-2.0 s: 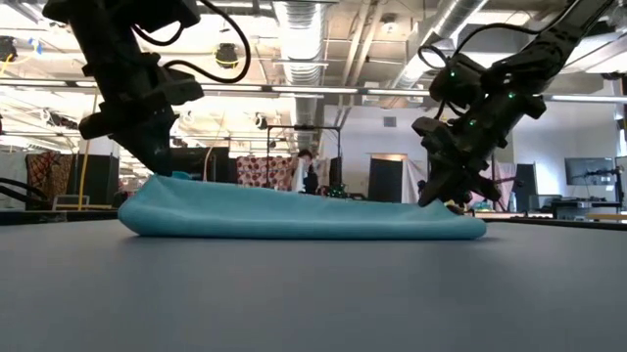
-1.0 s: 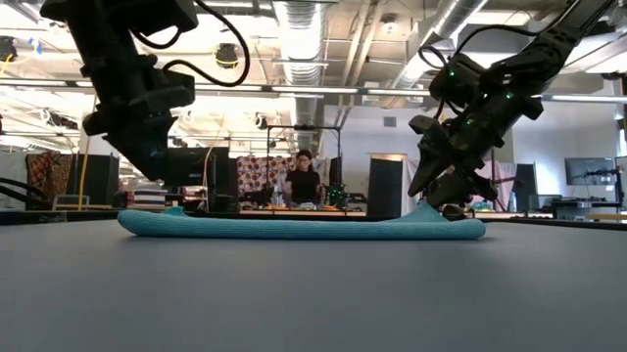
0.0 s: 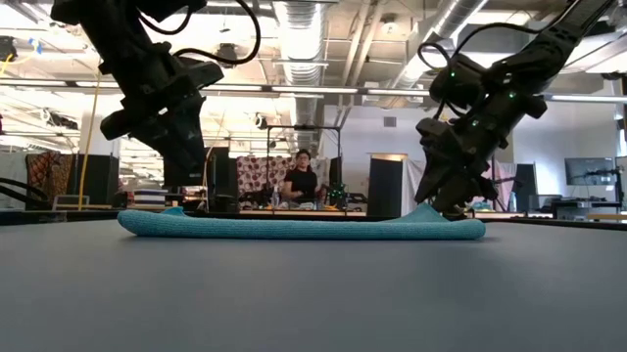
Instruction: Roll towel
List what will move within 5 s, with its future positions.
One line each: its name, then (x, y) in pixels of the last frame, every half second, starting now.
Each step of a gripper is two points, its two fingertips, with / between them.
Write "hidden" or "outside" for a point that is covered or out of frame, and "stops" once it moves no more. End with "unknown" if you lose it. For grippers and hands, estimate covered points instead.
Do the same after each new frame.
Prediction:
turquoise towel: (302, 228) (302, 228) (302, 228) (301, 228) (301, 228) (309, 230) (333, 224) (339, 229) (335, 231) stops
robot's left gripper: (198, 156)/(211, 151) (197, 157)/(210, 151) (199, 156)/(211, 150) (199, 156)/(211, 150) (205, 184)/(219, 176) (200, 221)/(213, 216) (214, 215)/(224, 214) (242, 203)/(249, 202) (236, 208)/(243, 207) (236, 208)/(245, 206) (261, 185)/(273, 177)
robot's right gripper: (415, 197)/(428, 209) (419, 226)/(433, 238) (420, 231)/(422, 232) (418, 229)/(419, 230) (415, 227)/(416, 228) (437, 234)/(438, 235) (451, 225)/(452, 226) (417, 219)/(418, 220) (411, 225)/(425, 239) (425, 186)/(437, 198) (408, 151)/(412, 167)

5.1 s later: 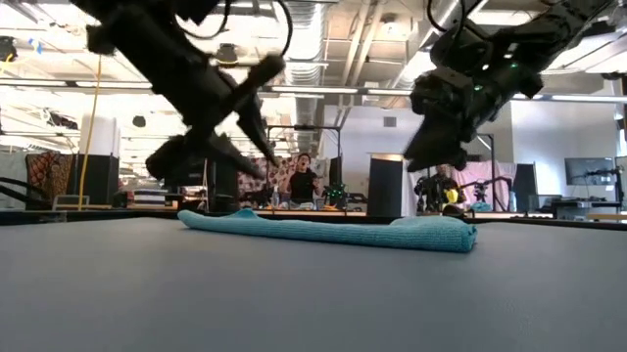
turquoise towel: (335, 233) (335, 233) (335, 233) (335, 233) (336, 233) (337, 232) (351, 232) (375, 234) stops
robot's left gripper: (272, 162)/(284, 152) (269, 115)/(279, 103) (218, 109)/(229, 98) (219, 109)/(229, 98) (219, 109)/(229, 99) (218, 111)/(228, 100) (216, 112)/(227, 101) (205, 122)/(216, 113) (208, 121)/(218, 113) stops
robot's right gripper: (402, 153)/(405, 167) (303, 118)/(303, 120) (279, 182)/(280, 182) (277, 201)/(277, 202) (283, 212)/(283, 212) (292, 222)/(292, 222) (310, 223)/(310, 223) (346, 180)/(347, 180) (296, 181)/(297, 181) (308, 211)/(308, 211) (313, 212)/(314, 212)

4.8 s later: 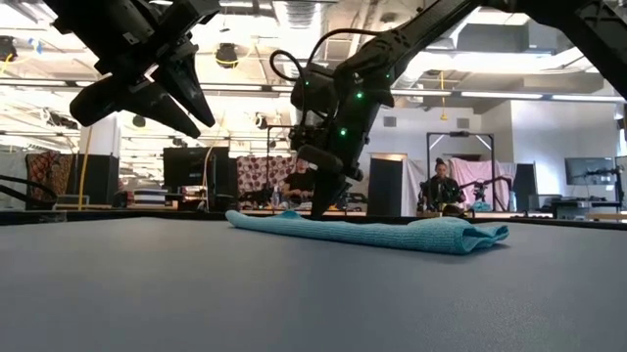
turquoise towel: (375, 234) (375, 234) (378, 234) (419, 233) (430, 233) (431, 233) (431, 233) (431, 233) (430, 233) (428, 233) (423, 233)
robot's left gripper: (210, 120)/(221, 111) (210, 120)/(221, 111) (210, 120)/(220, 111) (208, 121)/(219, 112) (208, 121)/(219, 112) (210, 118)/(221, 110) (211, 117)/(222, 109) (258, 98)/(267, 82) (330, 139)/(337, 121) (365, 168)/(373, 150) (364, 169)/(373, 150)
robot's right gripper: (314, 212)/(314, 212) (312, 227)/(313, 227) (333, 234)/(333, 234) (384, 238)/(384, 237) (397, 232)/(397, 232) (389, 192)/(394, 190) (466, 152)/(479, 160) (473, 123)/(483, 156) (506, 166)/(521, 200) (512, 216)/(534, 240) (490, 219)/(508, 239)

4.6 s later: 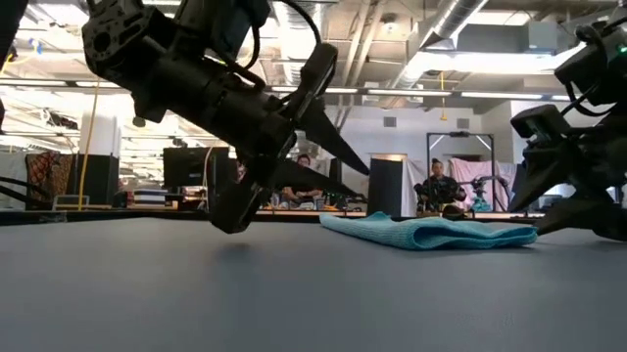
turquoise towel: (428, 233) (421, 233) (415, 233) (395, 233) (388, 233) (396, 233) stops
robot's left gripper: (362, 171)/(371, 153) (364, 169)/(373, 150) (368, 159)/(377, 140) (298, 150)/(309, 137) (279, 143)/(288, 132) (289, 132)/(298, 120) (304, 105)/(307, 92) (250, 151)/(242, 147) (241, 157)/(233, 152) (241, 157)/(235, 152) (230, 157)/(222, 152)
robot's right gripper: (506, 214)/(526, 237) (486, 224)/(504, 243) (463, 227)/(481, 247) (434, 229)/(451, 250) (446, 236)/(464, 254) (473, 229)/(488, 243) (436, 116)/(429, 132) (465, 225)/(455, 219) (444, 203)/(435, 197) (433, 209)/(425, 204) (432, 249)/(428, 242)

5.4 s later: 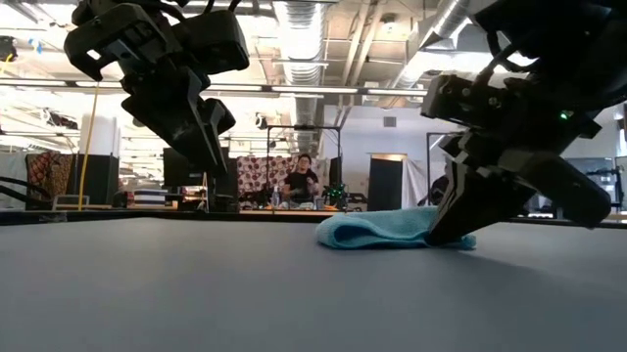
turquoise towel: (396, 230) (410, 231) (420, 234) (425, 236) (427, 237) (428, 237) (430, 237) (432, 236) stops
robot's left gripper: (230, 157)/(223, 152) (229, 158)/(221, 153) (229, 158)/(221, 153) (231, 159)/(223, 154) (232, 159)/(224, 154) (232, 159)/(224, 154) (227, 163)/(219, 158) (227, 162)/(219, 158) (228, 162)/(221, 157) (247, 141)/(236, 139) (277, 92)/(262, 91)
robot's right gripper: (434, 244)/(434, 244) (454, 227)/(454, 226) (471, 231)/(469, 231) (463, 231)/(459, 232) (504, 237)/(487, 231) (508, 236)/(491, 229) (517, 245)/(499, 236) (529, 258)/(511, 248) (518, 263)/(514, 260) (541, 276)/(539, 274) (548, 280)/(545, 279)

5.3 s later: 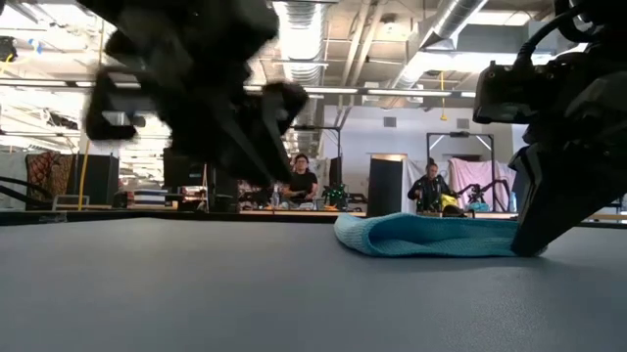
turquoise towel: (437, 236) (437, 236) (437, 236) (438, 237) (438, 238) (438, 238) (438, 237) (438, 237) (455, 241) (477, 245) (495, 249)
robot's left gripper: (297, 159)/(281, 162) (353, 158)/(340, 165) (374, 193)/(362, 201) (416, 197)/(411, 205) (372, 206)/(364, 215) (369, 206)/(361, 215) (373, 209)/(367, 217) (376, 212)/(375, 212) (361, 220)/(361, 220) (366, 214)/(366, 214) (378, 205)/(378, 205)
robot's right gripper: (550, 281)/(548, 280) (549, 281)/(546, 280) (538, 274)/(536, 273) (531, 272)/(529, 271) (524, 270)/(523, 270) (524, 270)/(523, 270) (525, 271)/(524, 270) (525, 270)/(523, 270) (580, 289)/(578, 289) outside outside

